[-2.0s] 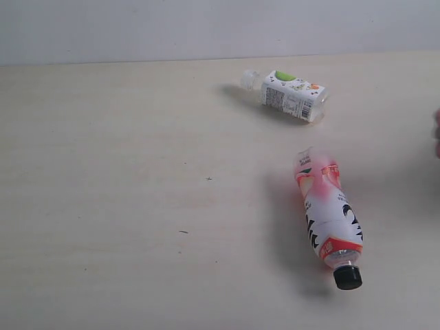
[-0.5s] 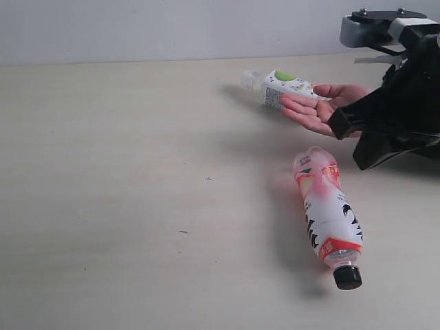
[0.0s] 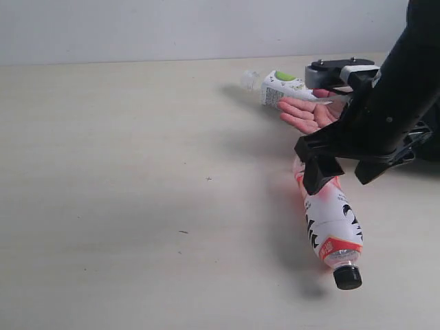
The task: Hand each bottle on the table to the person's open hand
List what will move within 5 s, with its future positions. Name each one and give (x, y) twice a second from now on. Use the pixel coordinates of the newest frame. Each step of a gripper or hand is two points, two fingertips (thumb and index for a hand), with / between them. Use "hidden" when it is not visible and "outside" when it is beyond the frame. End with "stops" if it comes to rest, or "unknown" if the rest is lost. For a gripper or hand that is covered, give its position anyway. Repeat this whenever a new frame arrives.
pink and white bottle with black cap: (329, 213) (328, 209) (327, 197) (327, 186) (347, 91) (342, 106) (336, 110) (336, 114) (334, 107) (357, 113) hidden
person's hand: (314, 92)/(281, 99) (314, 95)/(282, 100) (315, 96)/(282, 101) (315, 97)/(283, 102) (316, 97)/(284, 102) (320, 93)/(287, 100) (324, 91)/(288, 101) (324, 93)/(288, 104) (329, 93)/(289, 102) (355, 94)/(320, 103) outside
robot's right gripper: (307, 189)/(357, 180) (292, 208)/(337, 198) (300, 216)/(330, 211) (290, 178)/(321, 173) (311, 72)/(346, 68) (313, 99)/(344, 98) (305, 103)/(336, 103) (300, 107)/(345, 106) (309, 54)/(359, 54) (375, 6)/(423, 3) (416, 91)/(420, 90)

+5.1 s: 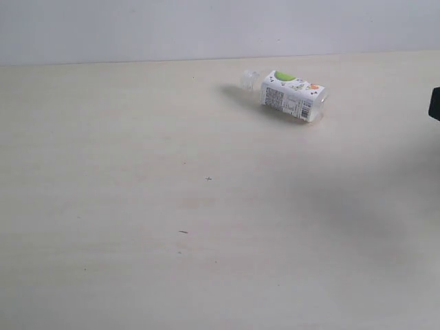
person's hand: outside outside outside outside outside (379, 89)/(349, 105) (366, 105)/(332, 119) (349, 124)/(311, 137) (342, 132)/(304, 145) stops
robot's right gripper: (427, 99)/(429, 99) outside outside outside outside outside outside outside outside outside outside

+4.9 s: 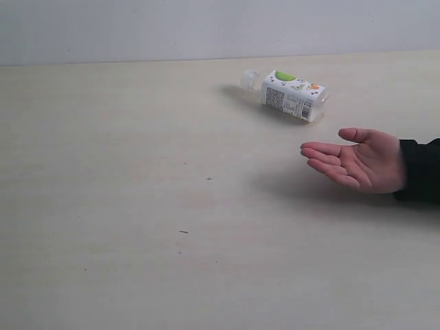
clear bottle with white fruit label: (288, 95) (288, 95) (288, 95) (288, 94) (289, 93) (289, 93) (318, 56) (348, 28) (381, 32) (415, 37) (414, 105)
person's hand: (340, 133)/(302, 145) (339, 133)/(301, 146) (337, 134)/(300, 148) (336, 134)/(299, 149) (336, 135)/(298, 151) (335, 136)/(298, 153) (334, 138)/(298, 153) (334, 139)/(299, 153) (334, 140)/(300, 154) (335, 142)/(302, 155) (343, 151)/(312, 169)
robot's right gripper: outside (309, 63)/(319, 51) (291, 90)/(310, 60) (282, 100)/(301, 71) (279, 106)/(298, 77) (276, 109)/(292, 85) (279, 90)/(301, 69) (311, 20)/(350, 2) (360, 5)/outside (392, 42)/outside (395, 116)/outside

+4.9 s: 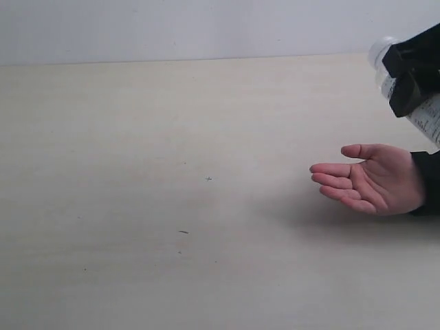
clear bottle with white fruit label: (415, 97) (410, 139) (399, 156) (382, 176) (376, 175) (377, 174) hidden hidden hidden hidden hidden
person's hand: (342, 150)/(311, 168) (344, 158)/(315, 176) (344, 160)/(318, 177) (347, 156)/(317, 171) (352, 151)/(317, 164) (368, 150)/(319, 164) outside outside outside outside outside
robot's right gripper: (397, 104)/outside (383, 142)/outside (359, 147)/(412, 144) (341, 173)/(389, 170) (329, 172)/(393, 167) (340, 96)/(412, 94) outside outside outside outside outside

